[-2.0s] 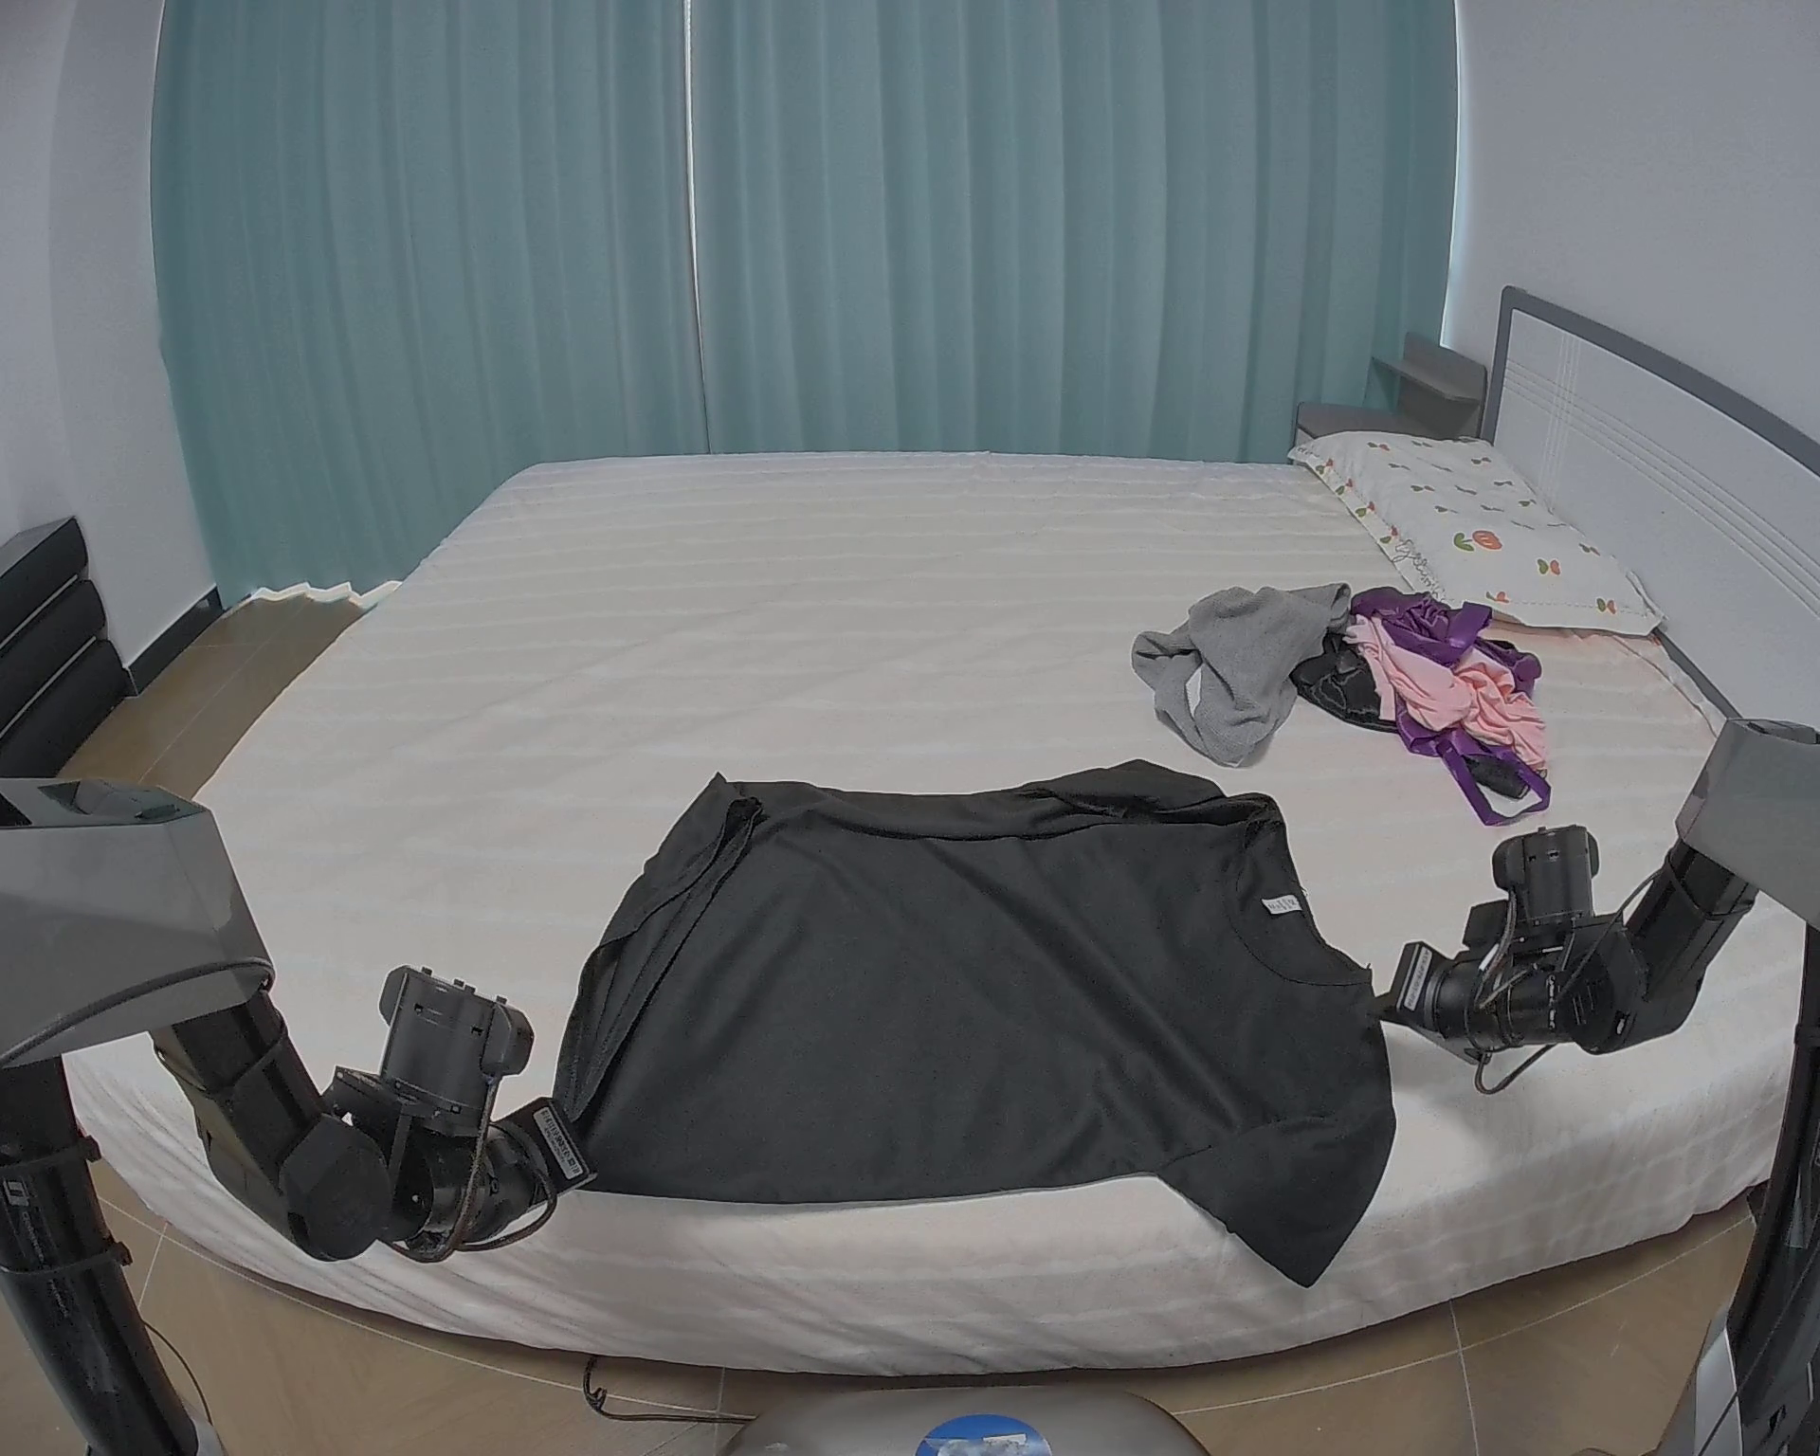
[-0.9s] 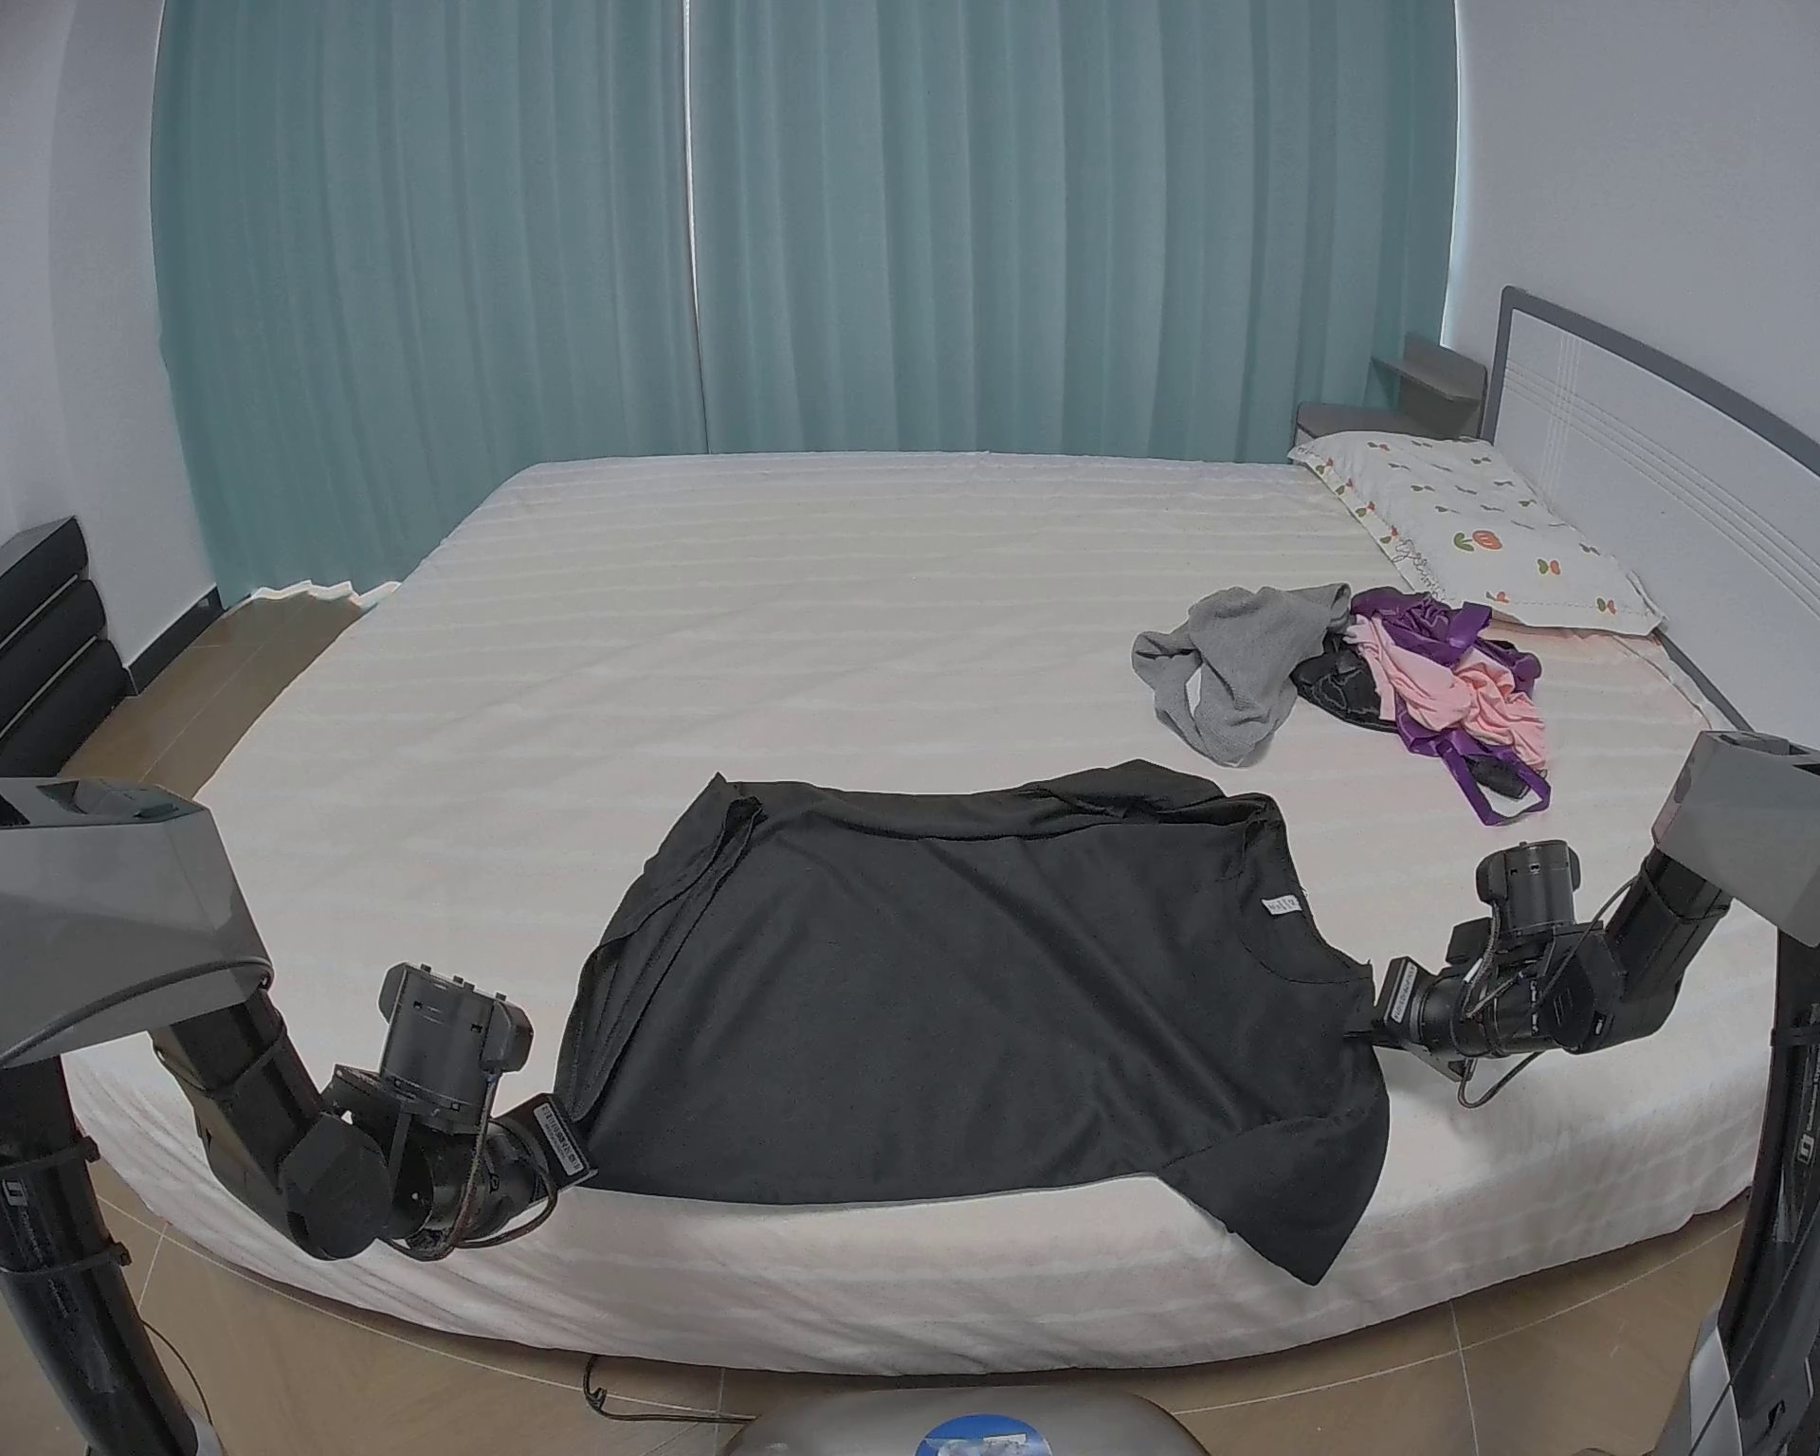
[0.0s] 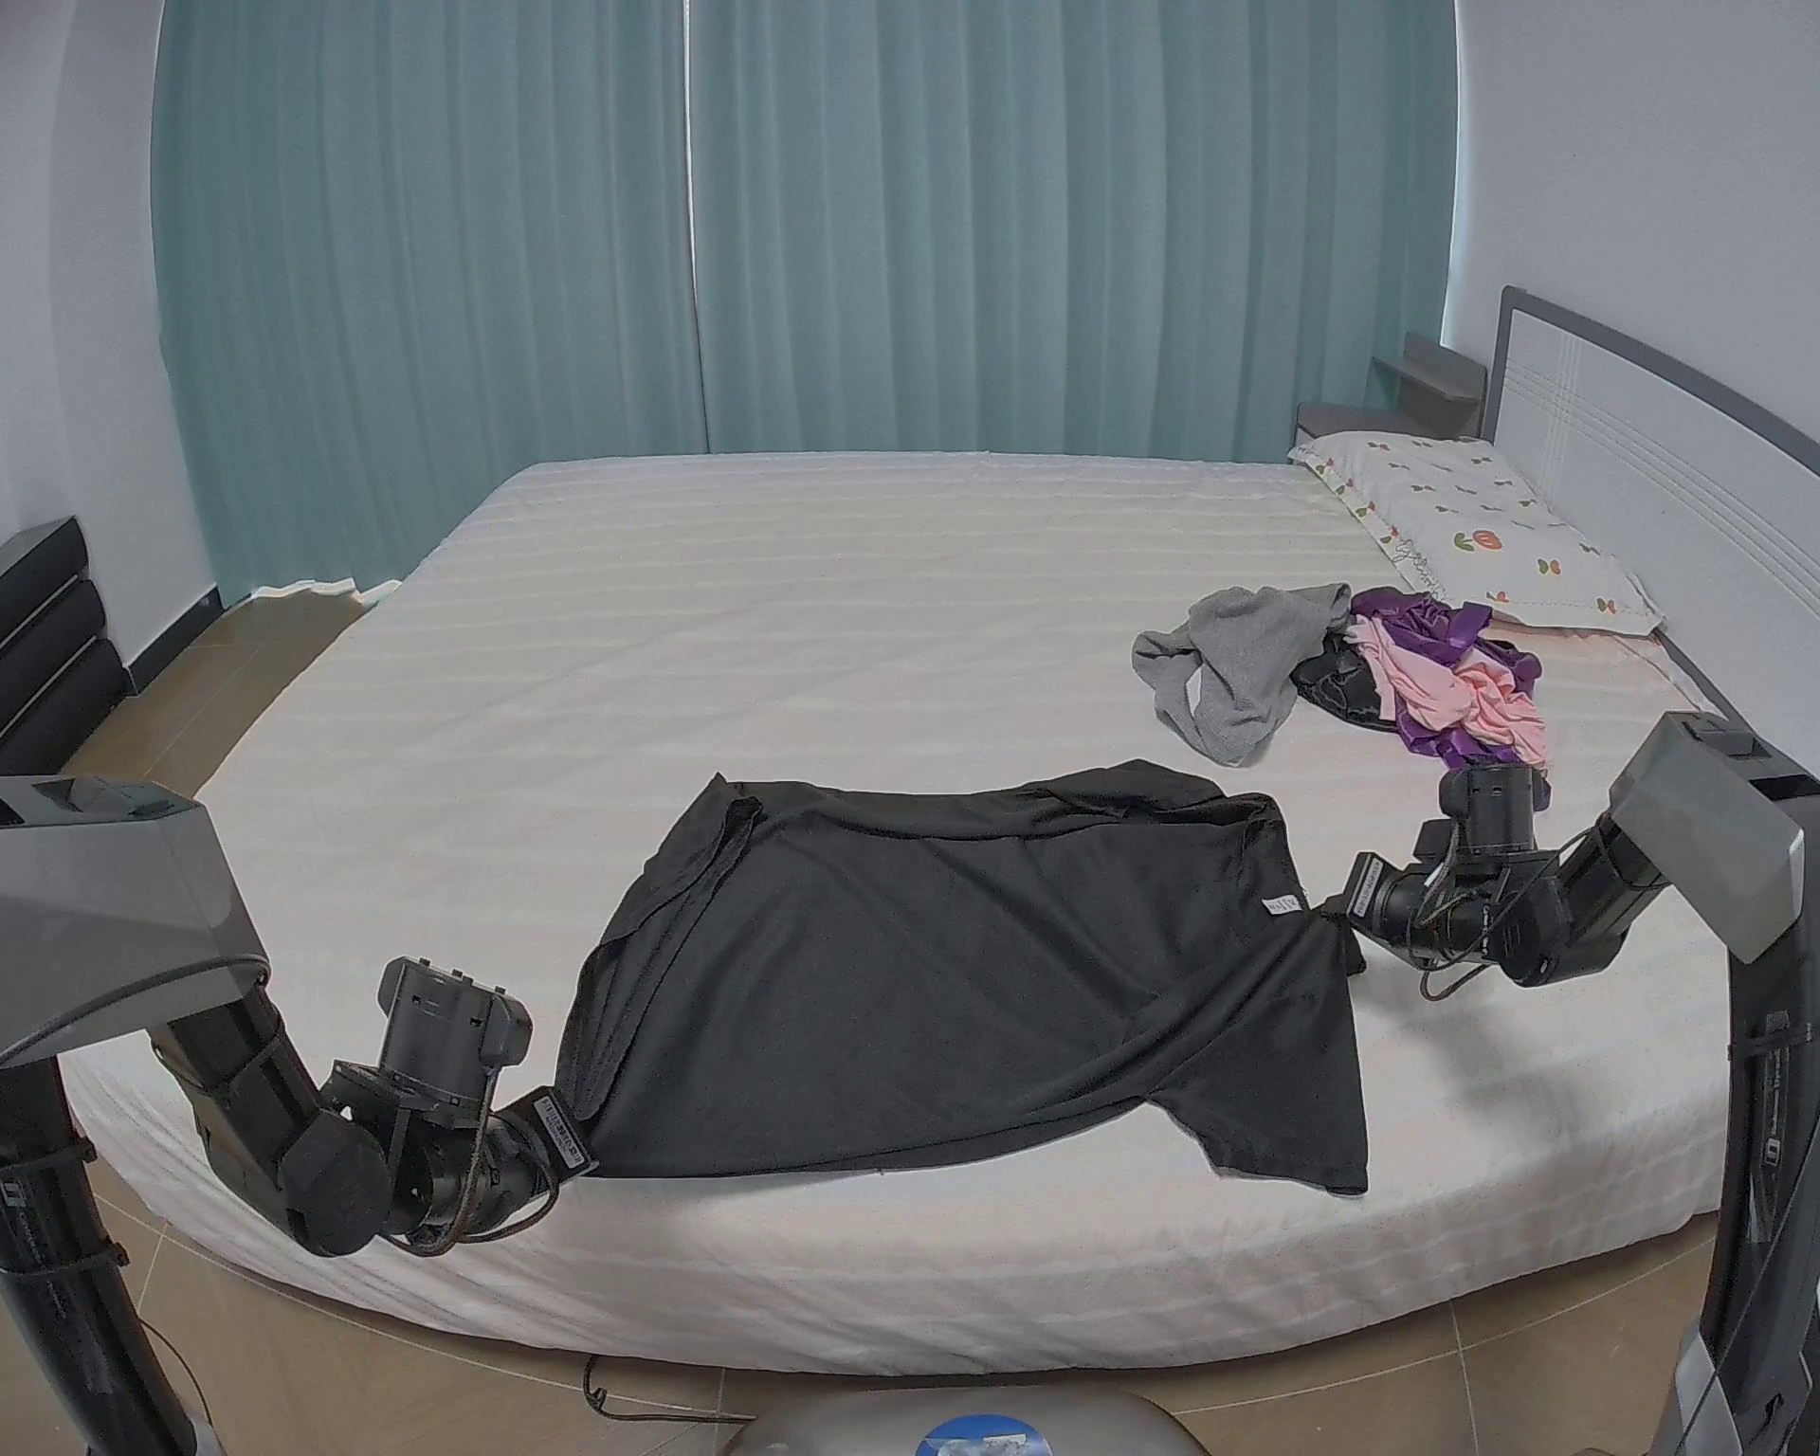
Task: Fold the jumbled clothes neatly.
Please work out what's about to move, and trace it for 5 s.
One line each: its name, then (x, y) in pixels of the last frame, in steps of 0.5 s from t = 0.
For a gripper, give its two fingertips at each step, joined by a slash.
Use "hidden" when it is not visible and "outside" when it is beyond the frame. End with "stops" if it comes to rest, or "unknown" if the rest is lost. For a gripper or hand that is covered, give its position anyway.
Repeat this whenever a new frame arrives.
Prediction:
black T-shirt: (973, 984) (973, 984) (973, 984) (973, 984) (973, 988) (978, 1003) (981, 1019) stops
robot's left gripper: (554, 1162)/(561, 1158) (556, 1162)/(562, 1159) (556, 1167)/(562, 1163) (556, 1167)/(562, 1164) (553, 1174)/(559, 1170) (544, 1198)/(551, 1195) (553, 1248)/(560, 1247) (571, 1248)/(578, 1246) (566, 1236)/(574, 1234) stops
robot's right gripper: (1330, 913)/(1334, 916) (1314, 895)/(1389, 946) (1326, 1034)/(1399, 1082) (1290, 1059)/(1365, 1105) (1344, 1116)/(1348, 1118) (1415, 1126)/(1420, 1128) (1433, 1173)/(1438, 1175) (1406, 1215)/(1423, 1219) (1380, 1114)/(1460, 1152) (1380, 1108)/(1422, 1127) (1410, 1159)/(1414, 1161)

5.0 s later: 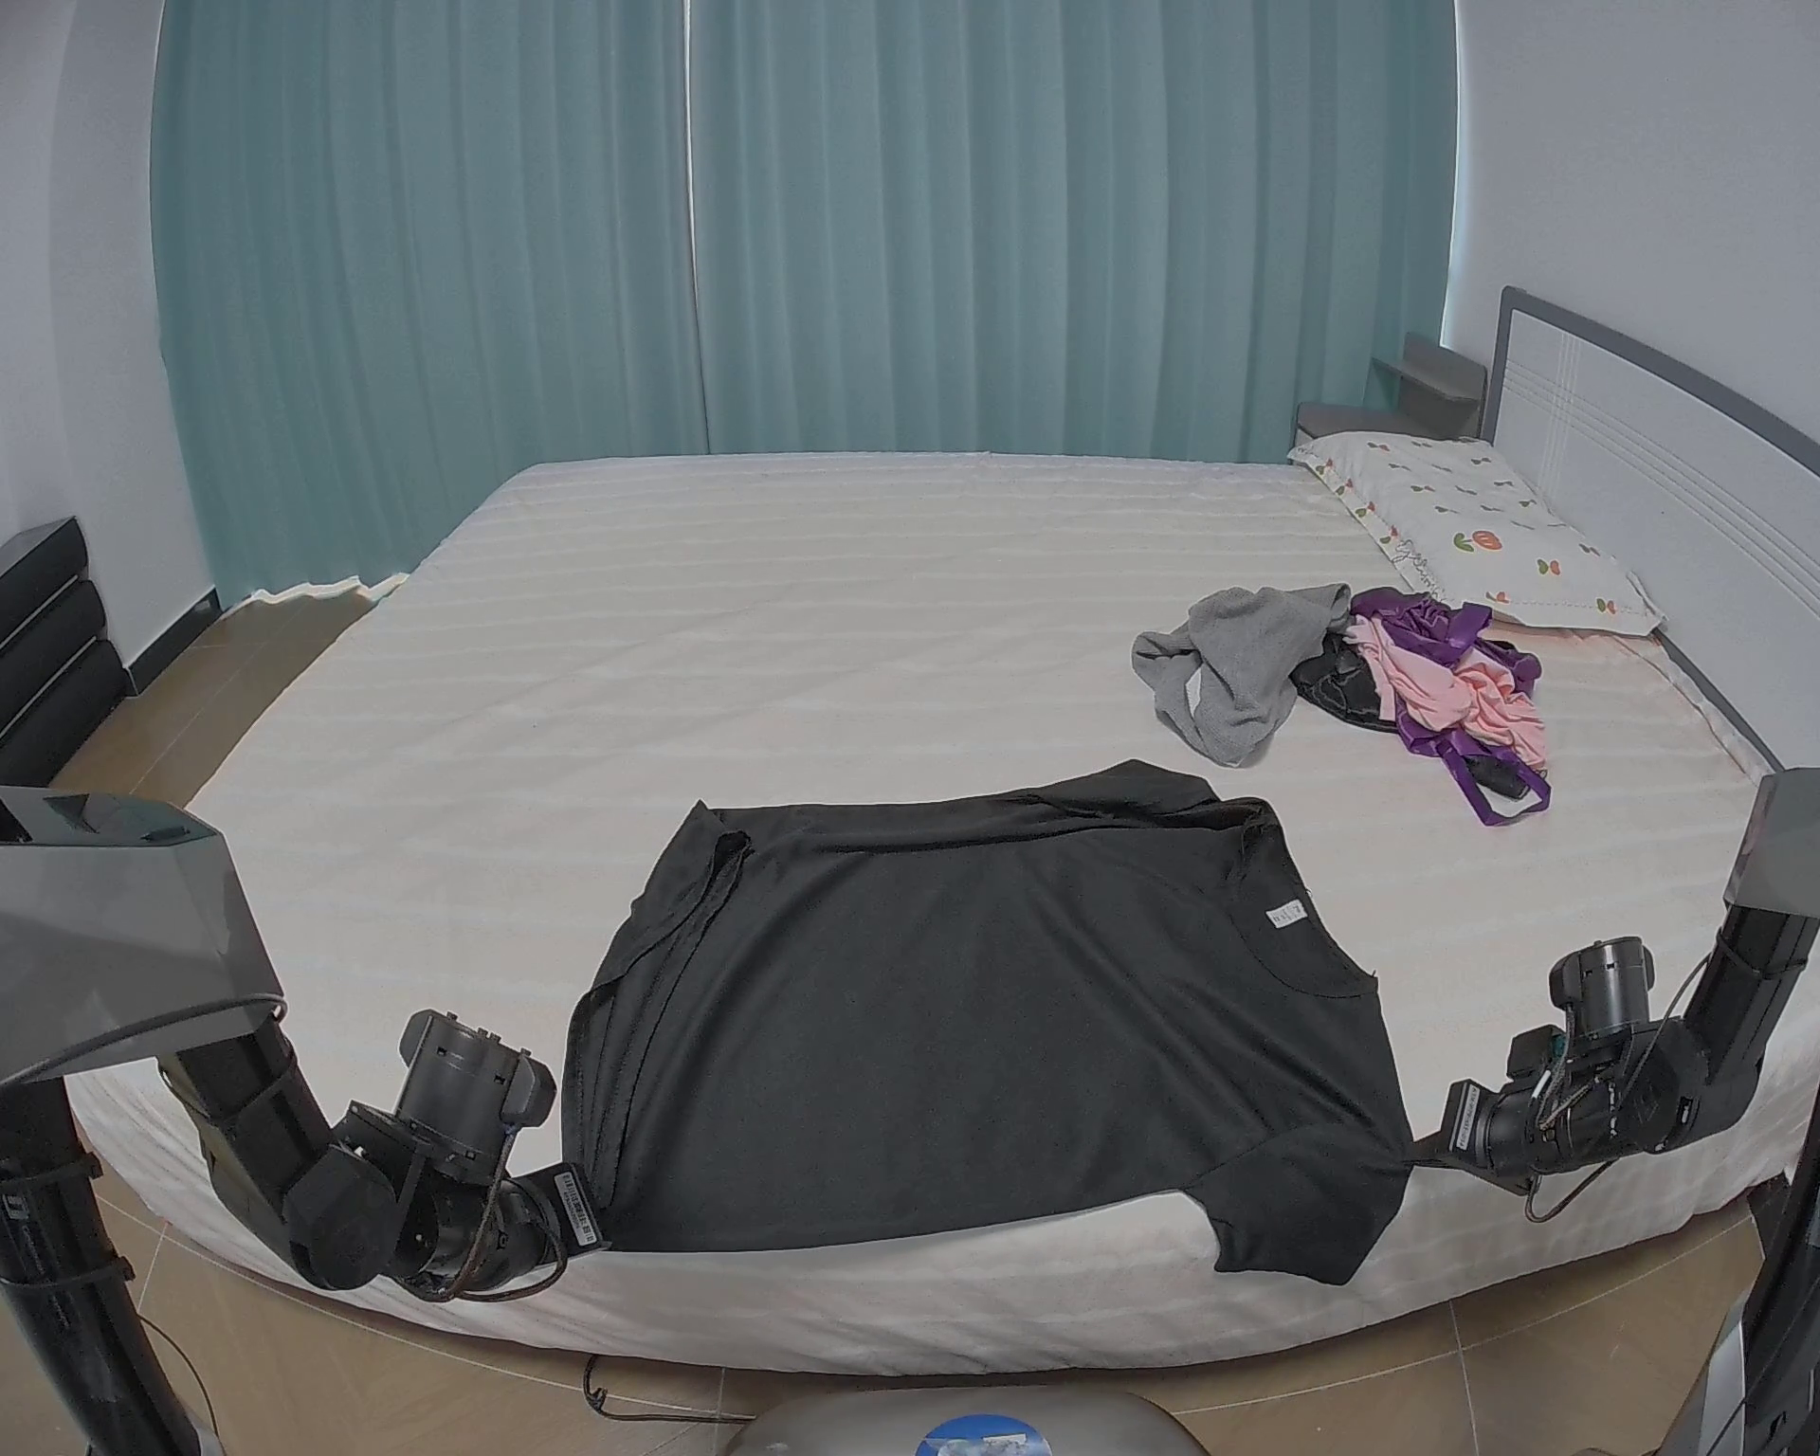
black T-shirt: (981, 1027) (981, 1027) (979, 1031) (980, 1030) (997, 1034) (990, 1053) (955, 1078) (960, 1081) (980, 1087) (987, 1120) (987, 1152)
robot's left gripper: (565, 1234)/(572, 1232) (565, 1234)/(572, 1232) (507, 1230)/(625, 1182) (496, 1184)/(609, 1125) (497, 1174)/(606, 1110) (508, 1169)/(613, 1097) (509, 1169)/(614, 1097) (508, 1161)/(612, 1087) (507, 1159)/(611, 1085) (510, 1154)/(612, 1077) (531, 1041)/(628, 953)
robot's right gripper: (1410, 1159)/(1414, 1161) (1383, 1120)/(1452, 1155) (1377, 1080)/(1448, 1138) (1383, 1072)/(1451, 1137) (1383, 1073)/(1451, 1138) (1378, 1060)/(1445, 1124) (1373, 1069)/(1441, 1132) stops

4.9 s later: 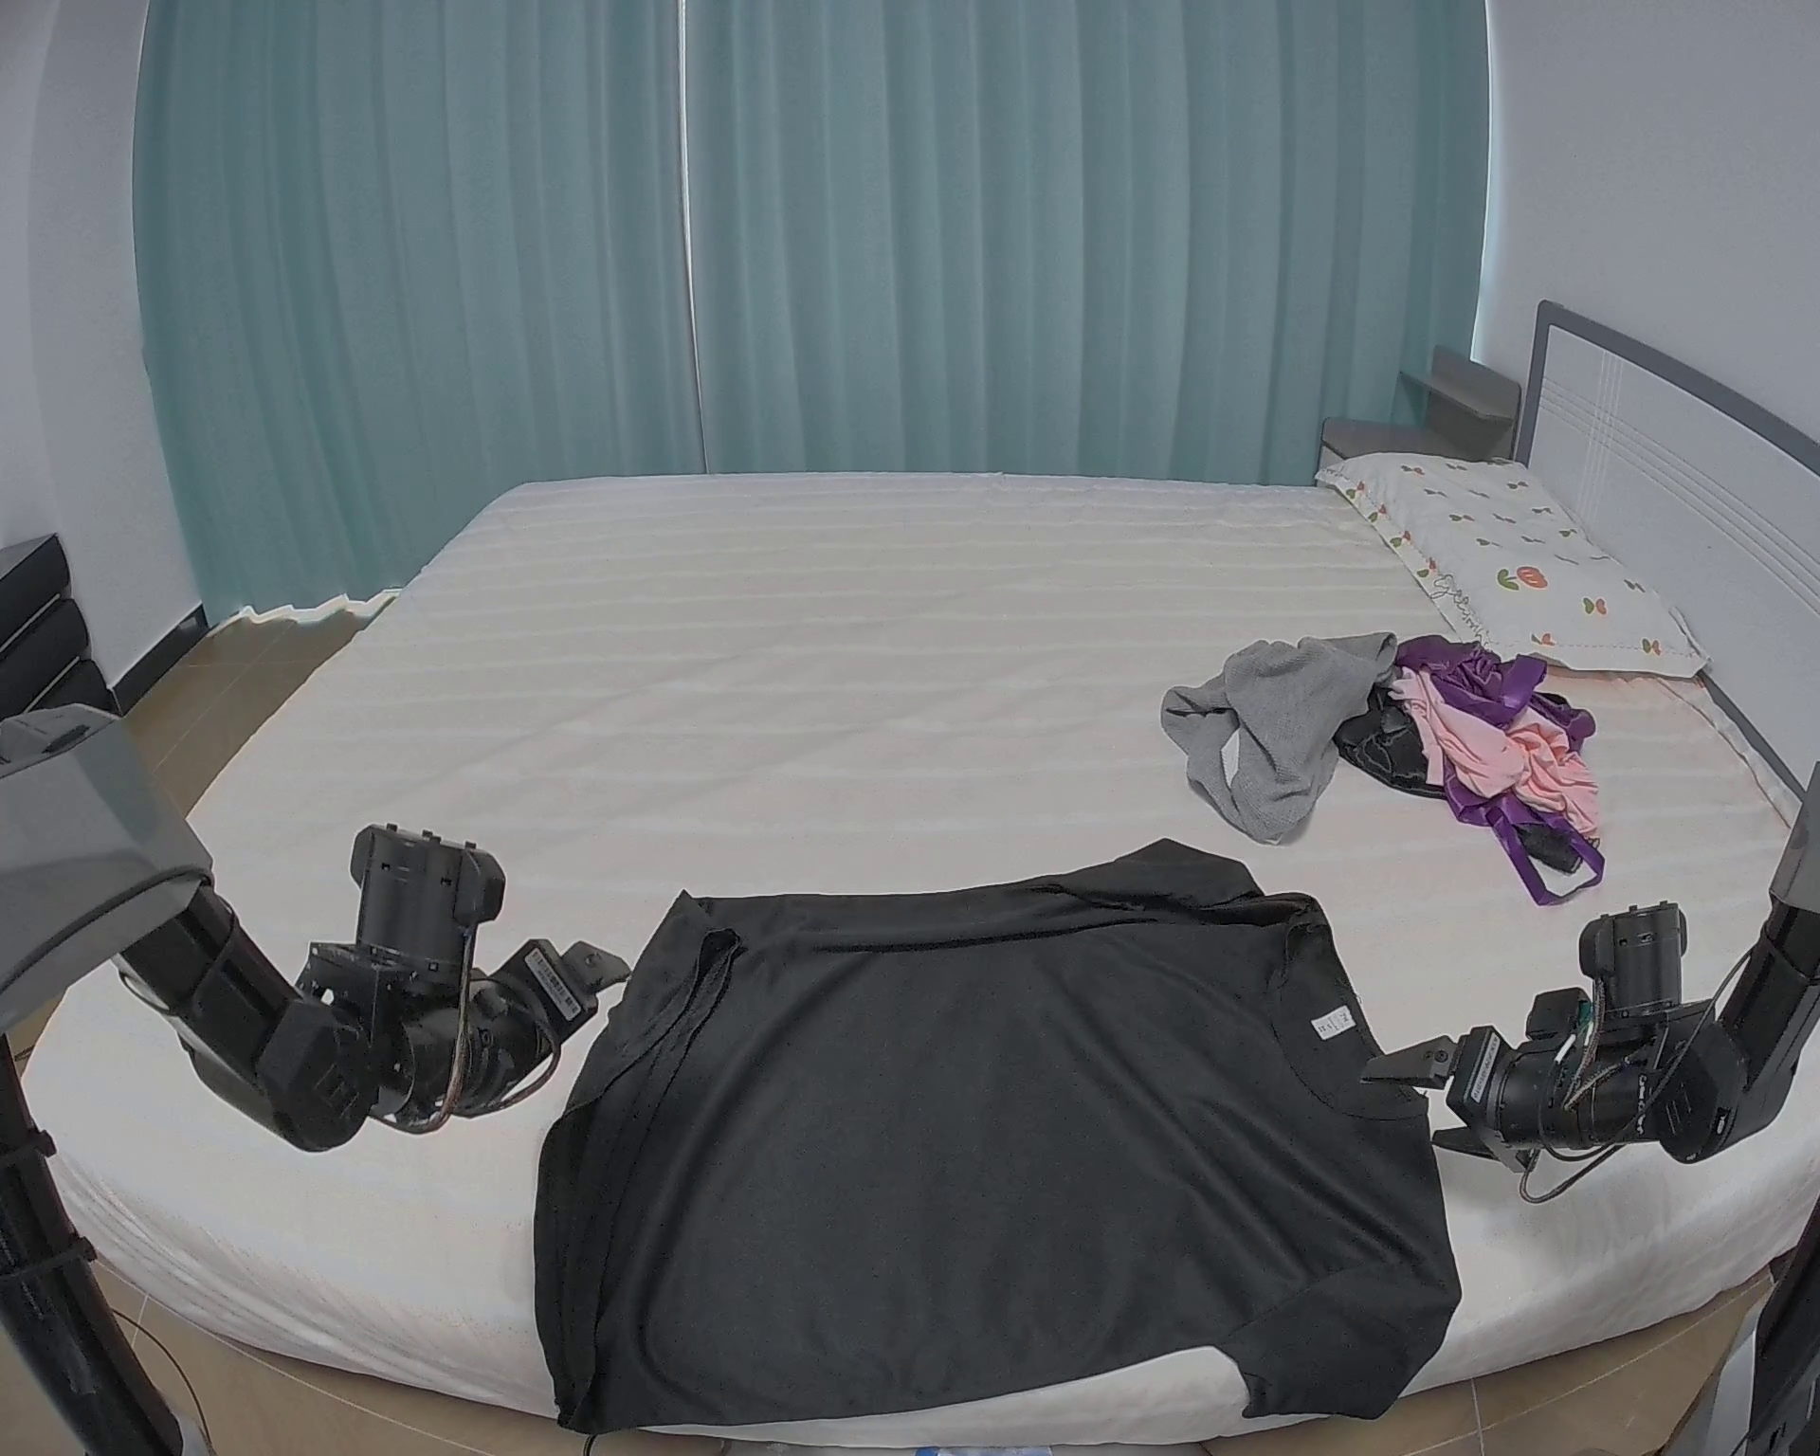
black T-shirt: (987, 1152) (987, 1152) (987, 1152) (987, 1152) (981, 1149) (981, 1149) (981, 1149) (981, 1149) (976, 1144) (961, 1132) (955, 1126)
robot's left gripper: (523, 1065)/(621, 979) (600, 950)/(694, 863) (713, 955)/(803, 873) (727, 964)/(814, 886) (588, 899)/(668, 827) (526, 882)/(605, 809) (576, 943)/(656, 869) (611, 937)/(657, 895) (610, 897)/(615, 892) (570, 846)/(575, 842) (561, 832)/(566, 828)
robot's right gripper: (1368, 1078)/(1436, 1140) (1367, 1081)/(1436, 1143) (1366, 1090)/(1435, 1151) (1362, 1094)/(1431, 1154) (1360, 1099)/(1430, 1159) (1360, 1100)/(1430, 1161) (1360, 1101)/(1429, 1162) (1359, 1104)/(1428, 1164) (1356, 1107)/(1425, 1166) (1355, 1100)/(1424, 1159) (1350, 985)/(1415, 1043)

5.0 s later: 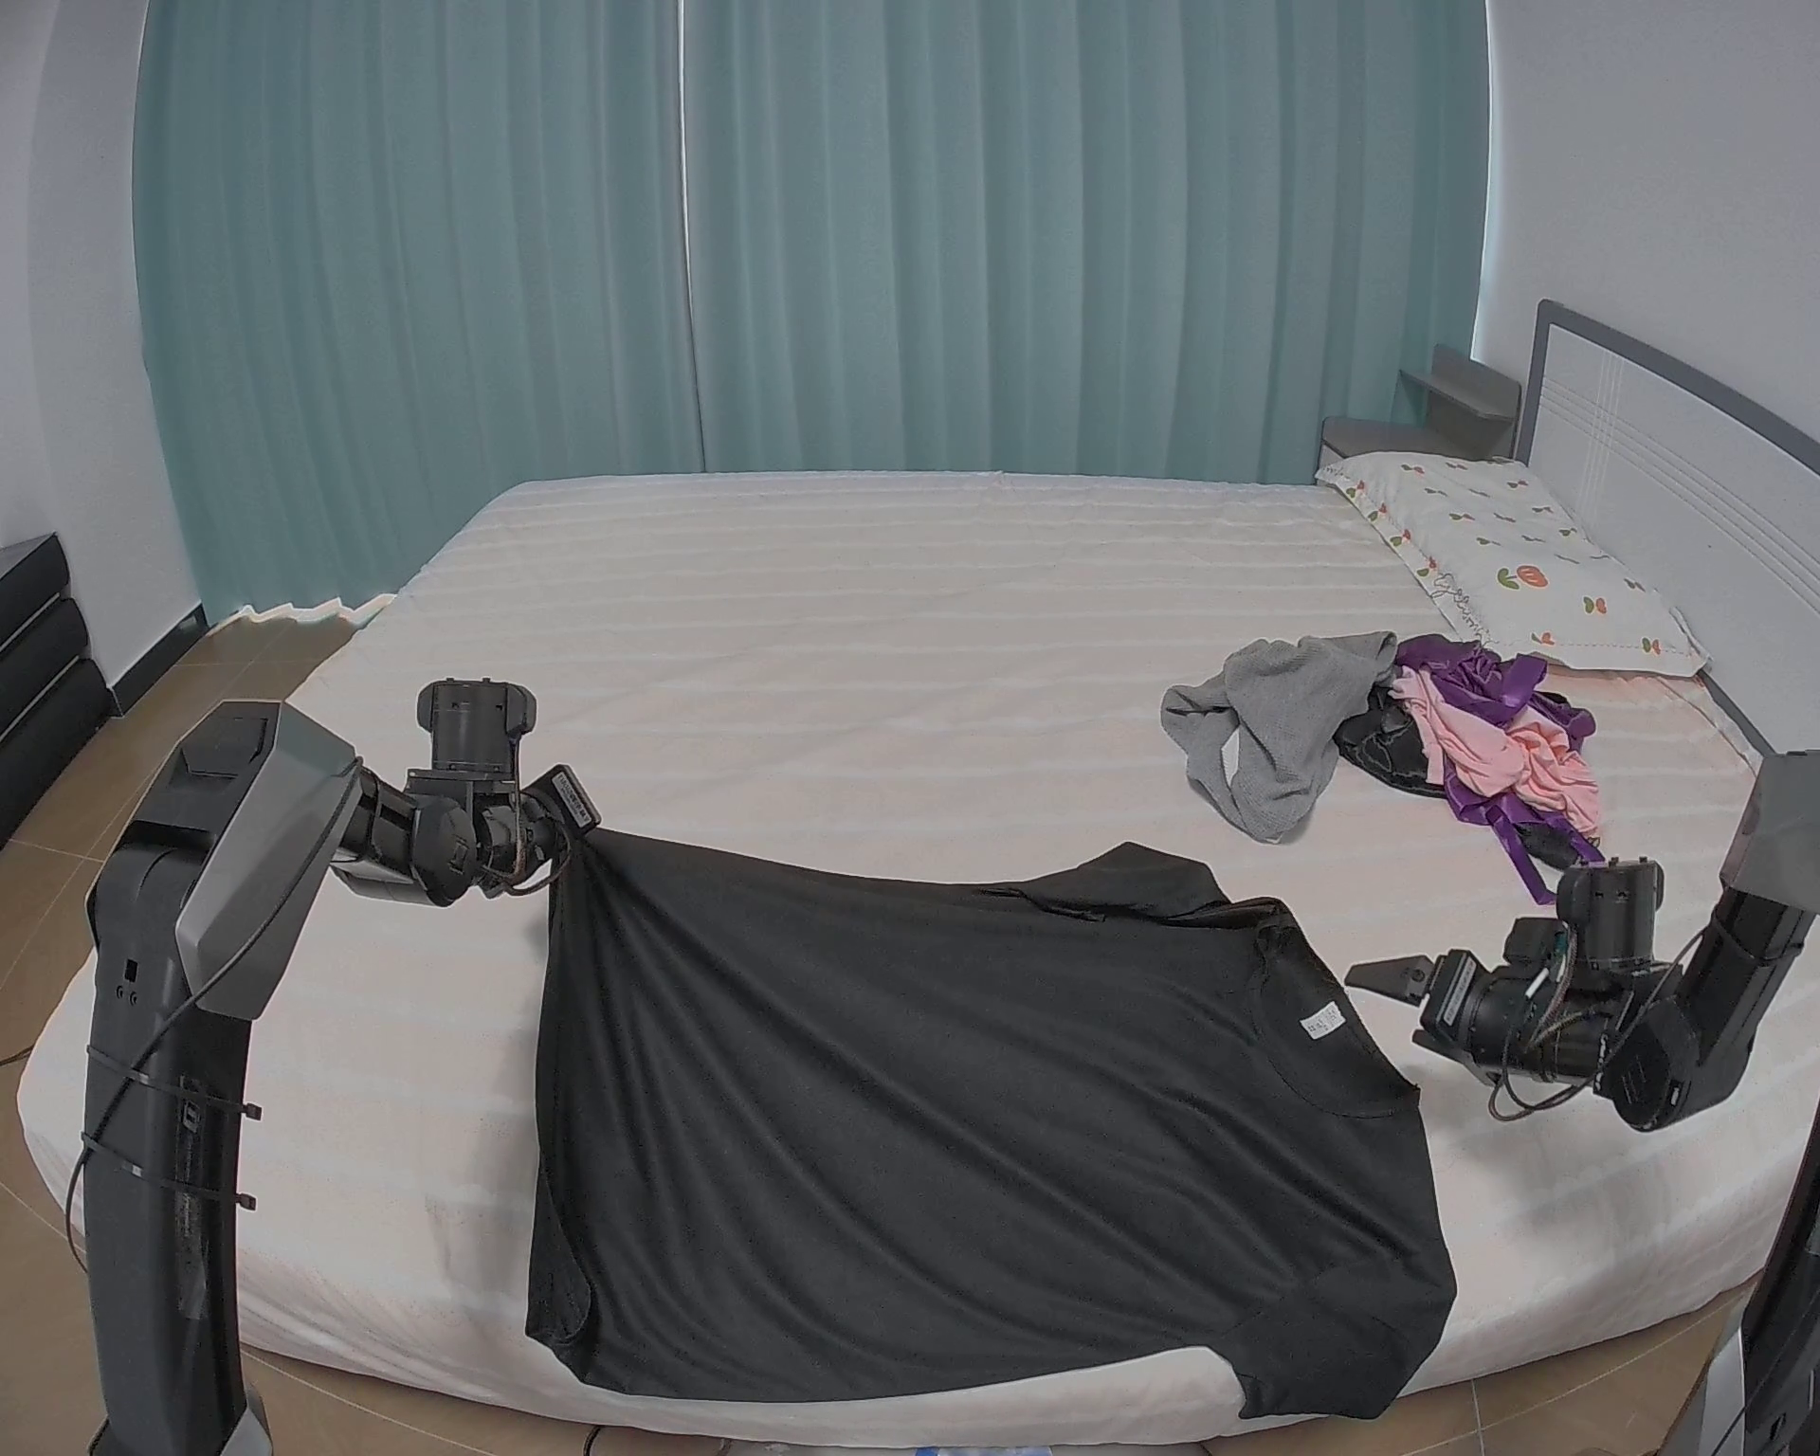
black T-shirt: (955, 1126) (957, 1128) (958, 1130) (961, 1127) (972, 1101) (979, 1090) (981, 1099) (981, 1101) (981, 1101) (983, 1078) (1000, 1058)
robot's left gripper: (561, 832)/(566, 828) (562, 845)/(567, 841) (576, 850)/(581, 847) (576, 850)/(581, 846) (574, 839)/(579, 835) (569, 817)/(574, 813) (559, 864)/(628, 817) (517, 892)/(603, 821) (484, 1018)/(572, 928) (476, 1106)/(557, 1009) (495, 1141)/(568, 1039)
robot's right gripper: (1350, 985)/(1415, 1043) (1239, 892)/(1318, 947) (1226, 888)/(1320, 908) (1241, 921)/(1282, 925) (1296, 875)/(1303, 877) (1324, 834)/(1330, 837) (1277, 852)/(1352, 889) (1312, 832)/(1386, 890) (1355, 943)/(1423, 1018) (1381, 1032)/(1441, 1099) (1377, 1073)/(1438, 1137)

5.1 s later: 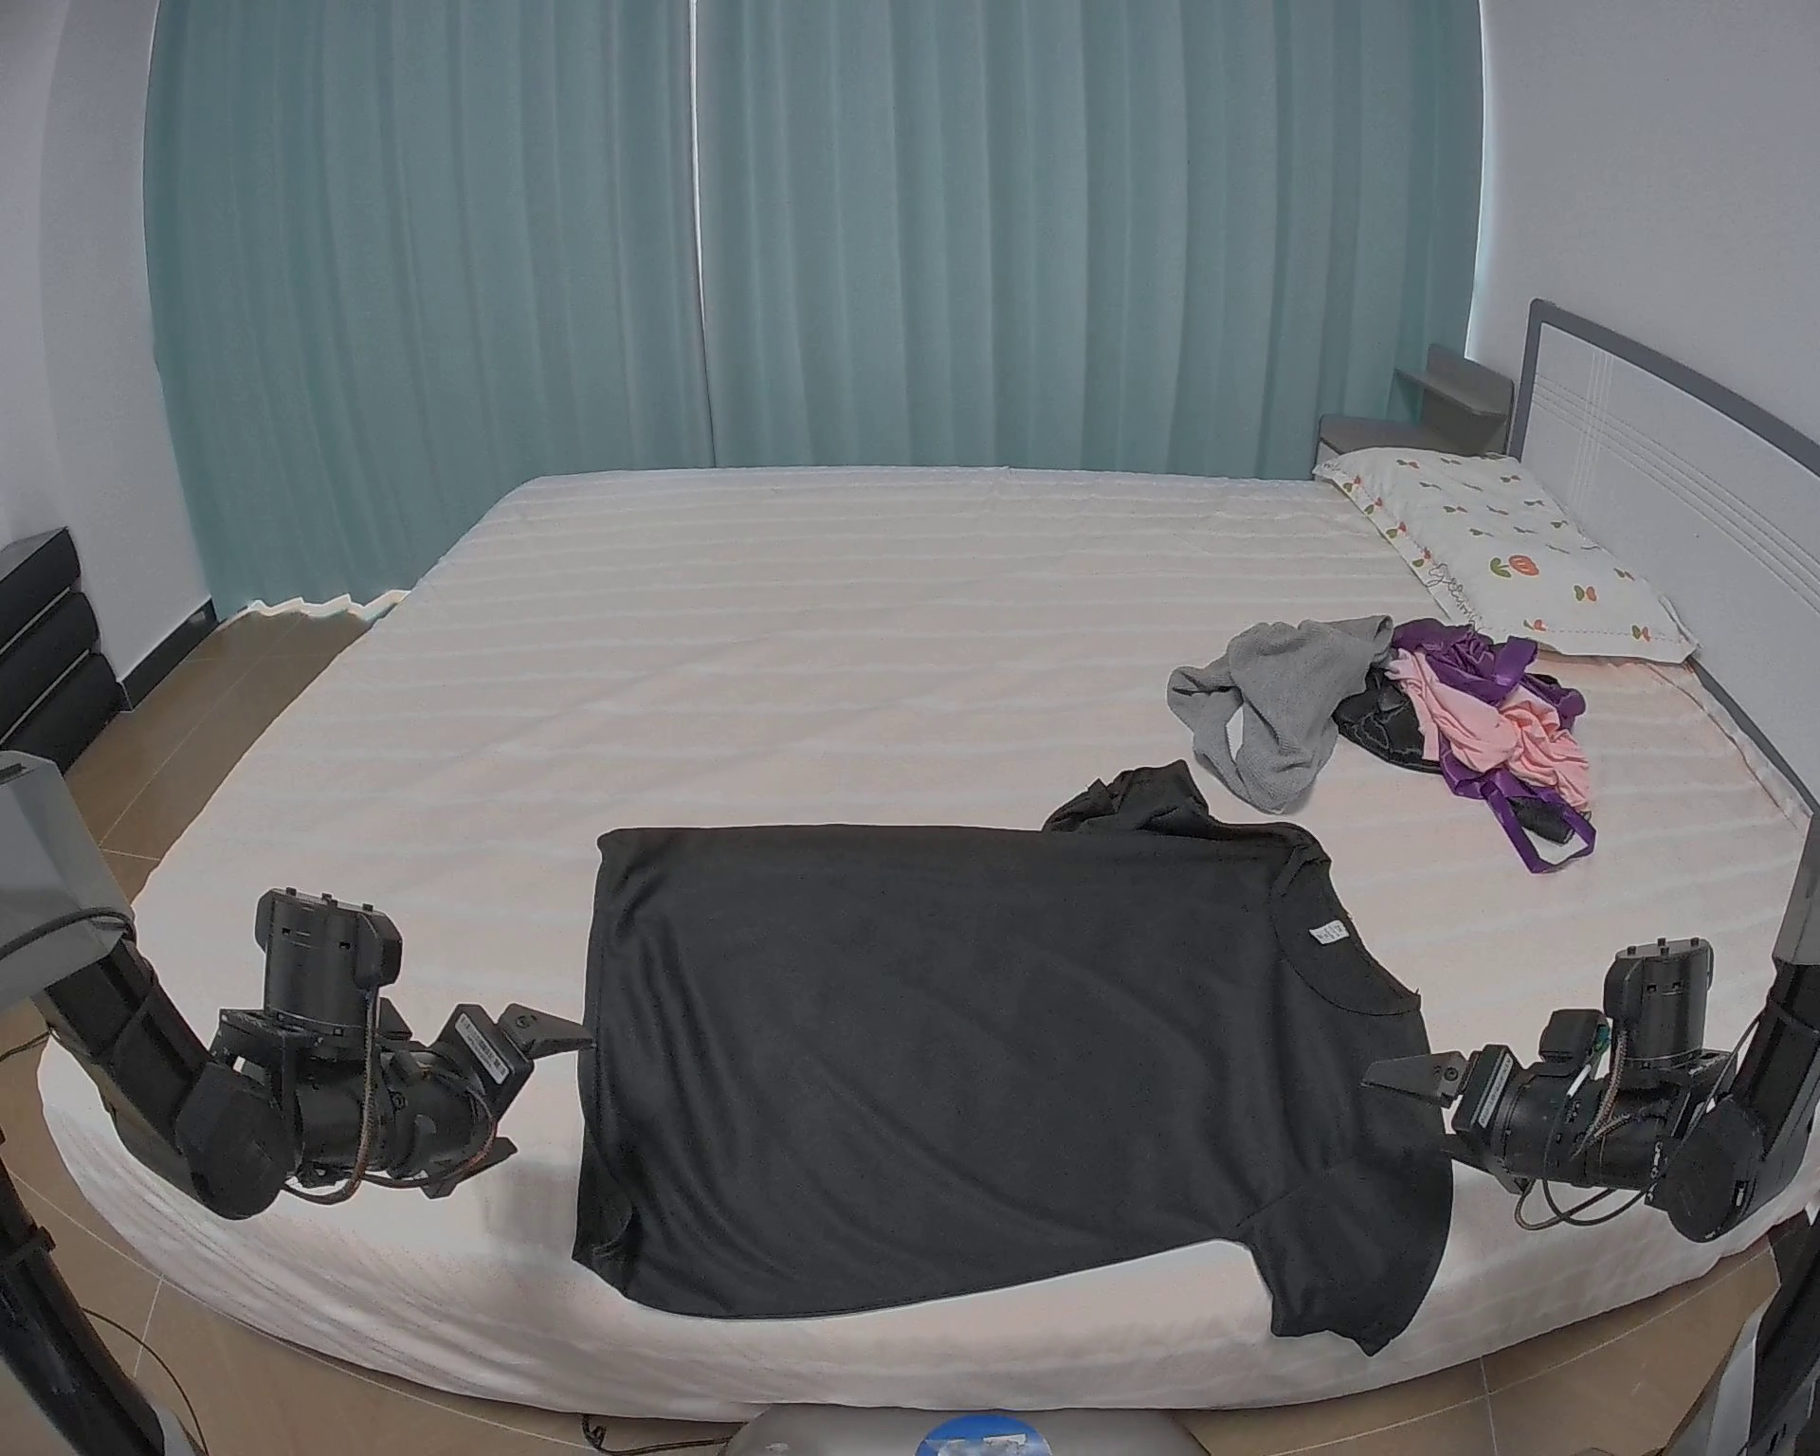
black T-shirt: (1004, 1055) (950, 1058) (952, 1064) (951, 1066) (949, 1066) (947, 1066) (947, 1065) (947, 1064) (949, 1067) stops
robot's left gripper: (509, 1146)/(583, 1044) (531, 1186)/(615, 1091) (491, 1211)/(594, 1140) (517, 1254)/(585, 1216) (493, 1269)/(499, 1266) (465, 1272)/(471, 1269) (463, 1270)/(469, 1266) (464, 1269)/(469, 1266) (455, 1265)/(460, 1262) (444, 1268)/(449, 1265) (418, 1259)/(423, 1256)
robot's right gripper: (1372, 1078)/(1434, 1142) (1362, 1090)/(1426, 1153) (1357, 1096)/(1422, 1156) (1355, 1105)/(1421, 1165) (1355, 1115)/(1422, 1174) (1350, 1176)/(1427, 1215) (1341, 1184)/(1416, 1222) (1354, 1205)/(1384, 1220) (1386, 1227)/(1390, 1229) (1408, 1263)/(1413, 1264) (1418, 1286)/(1423, 1286)

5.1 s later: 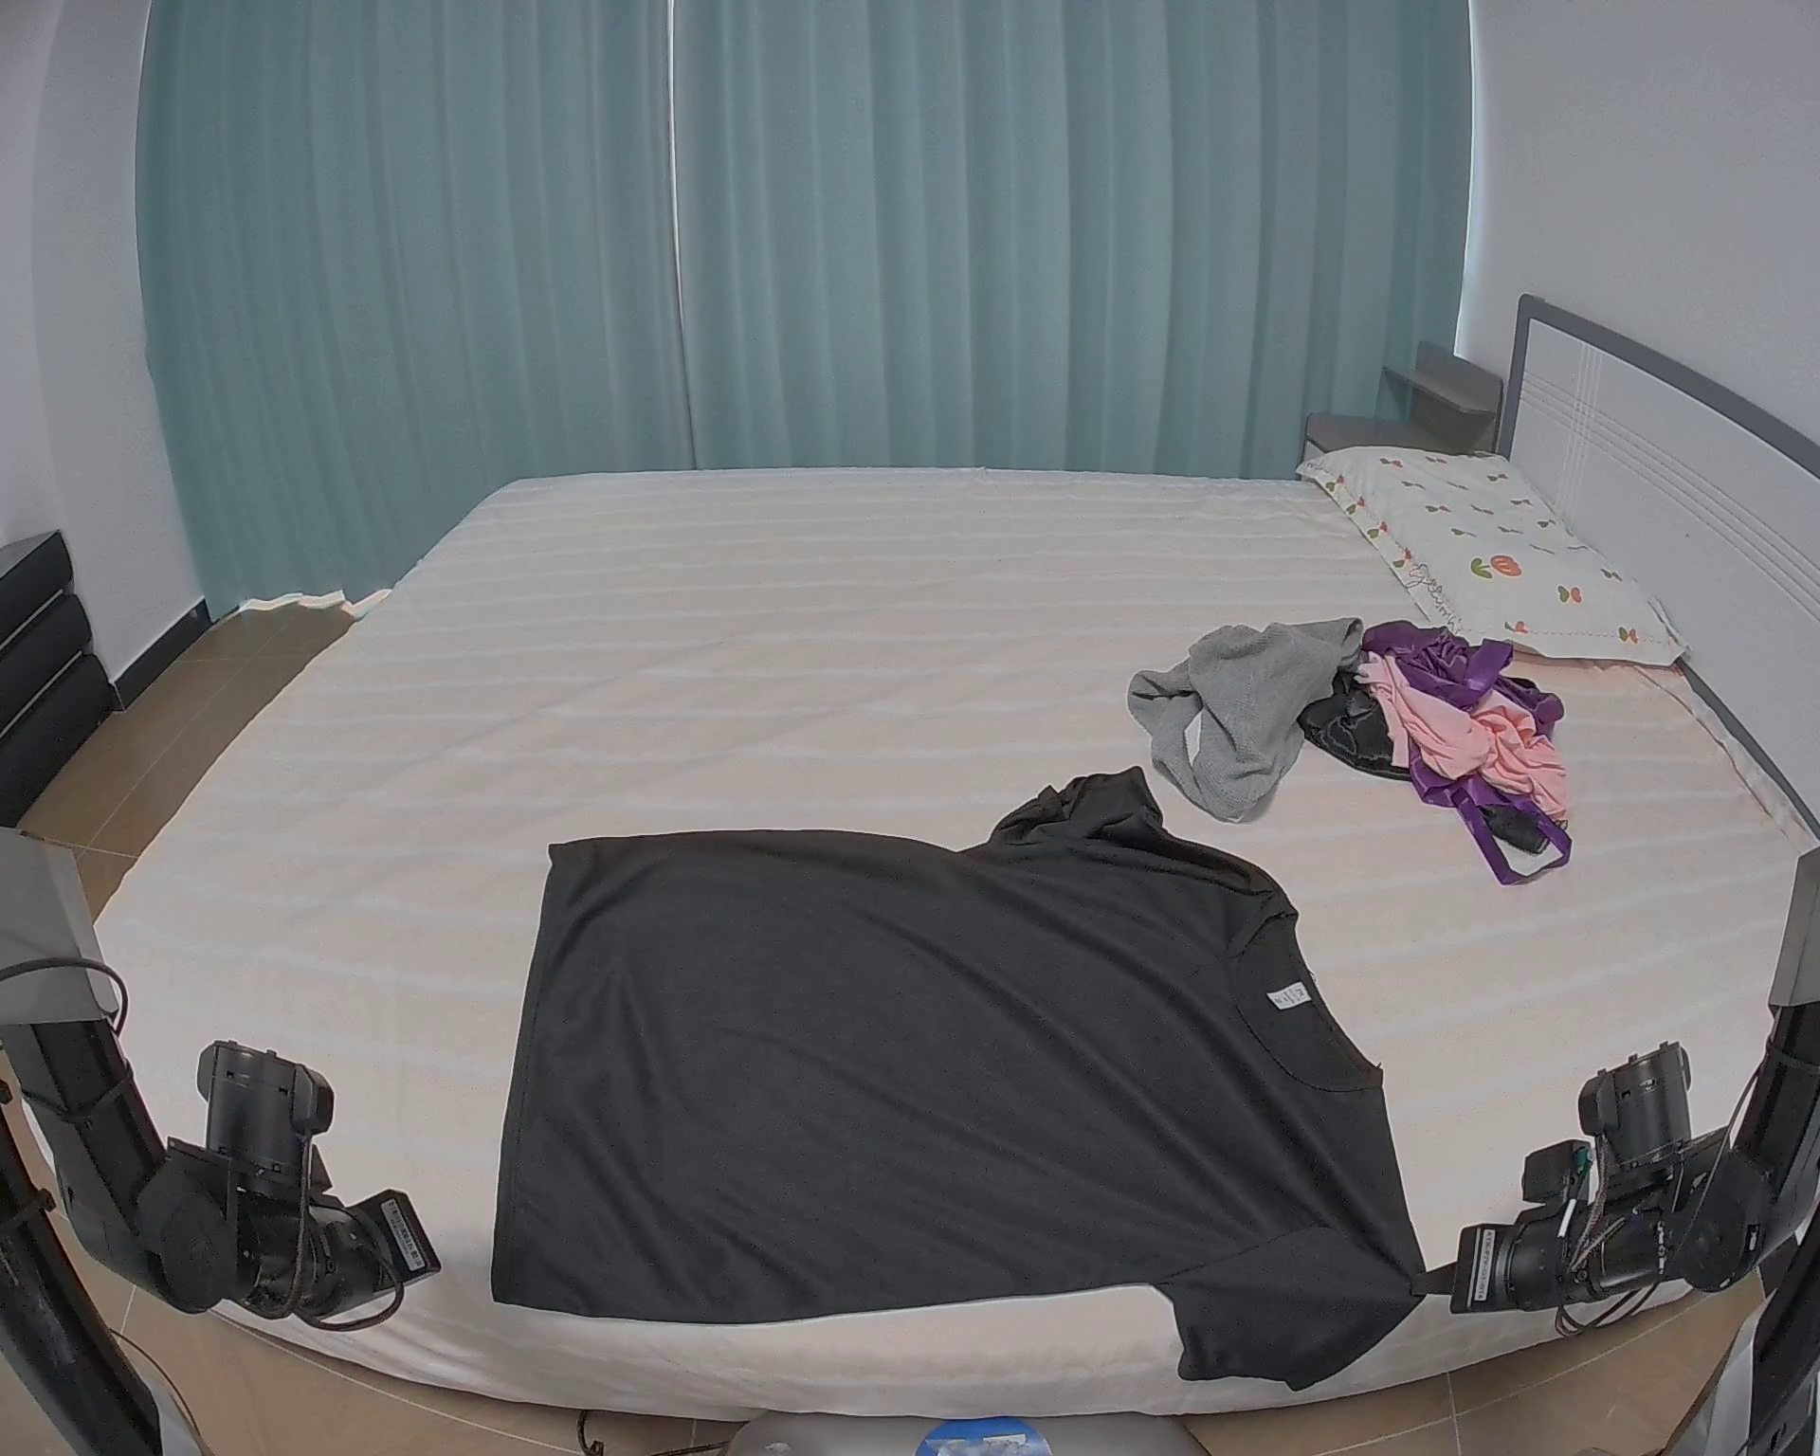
robot's left gripper: (415, 1264)/(421, 1262) (444, 1277)/(450, 1275) (453, 1306)/(545, 1256) (474, 1298)/(581, 1264) (527, 1278)/(552, 1270) (497, 1279)/(502, 1277) (458, 1246)/(464, 1244) (421, 1238)/(427, 1236) (413, 1284)/(419, 1282) (385, 1307)/(470, 1290) (386, 1272)/(486, 1232)
robot's right gripper: (1418, 1289)/(1423, 1289) (1418, 1294)/(1423, 1294) (1416, 1302)/(1421, 1302) (1415, 1303)/(1420, 1302) (1414, 1303)/(1420, 1303) (1416, 1302)/(1421, 1302) (1420, 1288)/(1426, 1288) (1423, 1314)/(1429, 1313) (1418, 1328)/(1423, 1327) (1374, 1293)/(1432, 1285) (1369, 1183)/(1457, 1192)

